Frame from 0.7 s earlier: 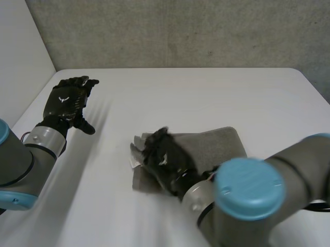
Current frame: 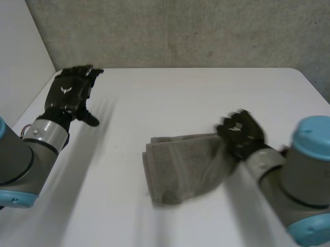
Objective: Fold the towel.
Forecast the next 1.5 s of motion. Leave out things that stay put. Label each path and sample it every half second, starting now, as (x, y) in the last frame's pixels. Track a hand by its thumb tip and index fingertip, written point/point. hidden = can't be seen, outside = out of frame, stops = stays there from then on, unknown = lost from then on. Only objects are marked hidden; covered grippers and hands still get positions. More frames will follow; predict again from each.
gray towel: (186, 164) (172, 171) stops
left robot hand: (96, 123)/(102, 71) (116, 104)/(115, 42) (148, 163)/(154, 112) (125, 107)/(128, 42)
right robot hand: (225, 144)/(218, 129) (145, 167)/(137, 156) (210, 162)/(192, 114) (240, 109)/(233, 52)

